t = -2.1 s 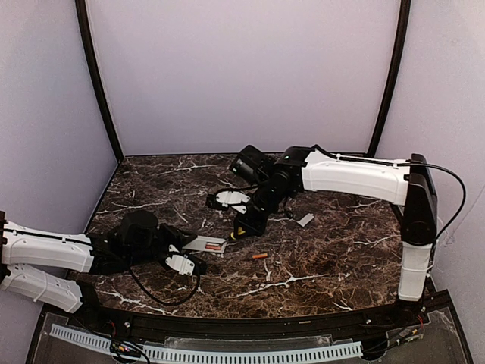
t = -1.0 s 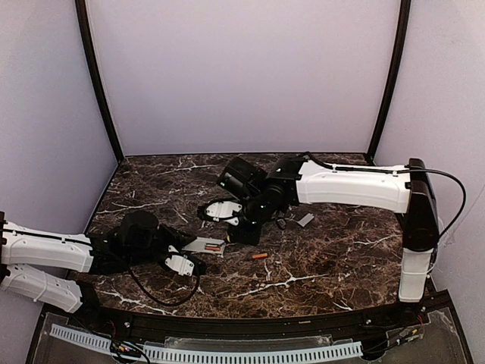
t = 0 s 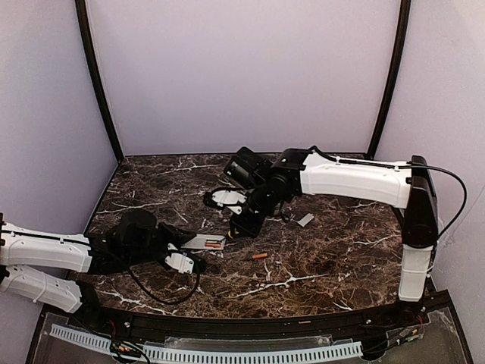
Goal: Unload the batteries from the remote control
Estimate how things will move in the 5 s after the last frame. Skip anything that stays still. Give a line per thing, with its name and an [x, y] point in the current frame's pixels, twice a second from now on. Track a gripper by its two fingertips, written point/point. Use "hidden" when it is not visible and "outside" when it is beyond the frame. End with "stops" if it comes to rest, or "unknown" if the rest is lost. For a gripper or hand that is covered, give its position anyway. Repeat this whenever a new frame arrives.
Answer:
orange battery: [213, 245] [212, 246] [212, 246] [211, 248] [211, 249] [210, 251] [210, 251] [211, 251] [212, 253] [217, 265] [225, 289]
robot's right gripper: [234, 234]/[236, 230] [231, 236]/[232, 232] [231, 236]/[232, 232] [230, 236]/[232, 233] [229, 237]/[232, 235] [227, 241]/[230, 240] [229, 238]/[232, 237] [230, 241]/[232, 237] [229, 243]/[230, 239] [230, 239]/[232, 237] [224, 236]/[227, 236]

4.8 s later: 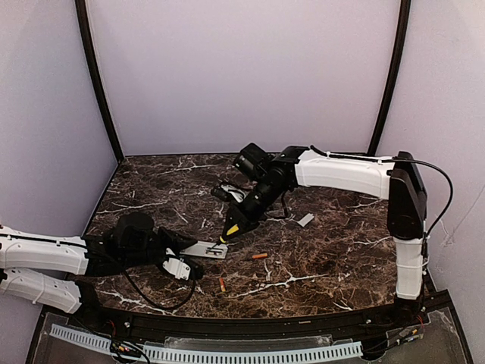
grey remote control: [199, 249] [202, 242] [205, 235] [206, 212] [195, 195] [174, 205] [170, 219] [167, 232] [168, 238] stops
yellow screwdriver: [230, 231] [238, 225] [253, 216] [281, 209] [301, 206] [301, 209] [291, 217] [283, 225] [280, 229] [278, 232] [277, 234]
orange battery: [222, 284] [230, 296] [234, 303] stops
robot's left gripper: [196, 241]/[194, 252] [197, 238]/[194, 249] [201, 231]/[199, 242] [199, 213]/[200, 225] [187, 192]/[196, 202] [164, 211]/[175, 215] [161, 226]/[172, 229] [161, 231]/[172, 234] [154, 232]/[178, 237] [151, 229]/[177, 233] [150, 227]/[176, 232]
robot's right gripper: [224, 239]/[227, 238] [226, 234]/[229, 234] [243, 221]/[246, 220] [277, 210]/[280, 209] [296, 208]/[300, 206] [293, 204]/[297, 203] [282, 205]/[286, 204] [277, 216]/[280, 215] [274, 219]/[277, 218] [272, 221]/[276, 220] [270, 229]/[278, 227]

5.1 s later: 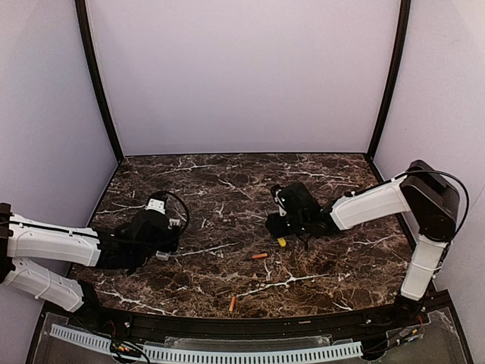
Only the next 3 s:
robot's left gripper: [150, 220]/[177, 227] [134, 185]/[166, 194] [117, 186]/[146, 194] [106, 196]/[133, 200] stops
robot's right gripper: [267, 224]/[280, 221] [278, 175]/[306, 171] [327, 165]/[354, 165] [352, 183]/[379, 186] [359, 197]/[386, 195] [358, 193]/[384, 188] [360, 189]/[385, 186]

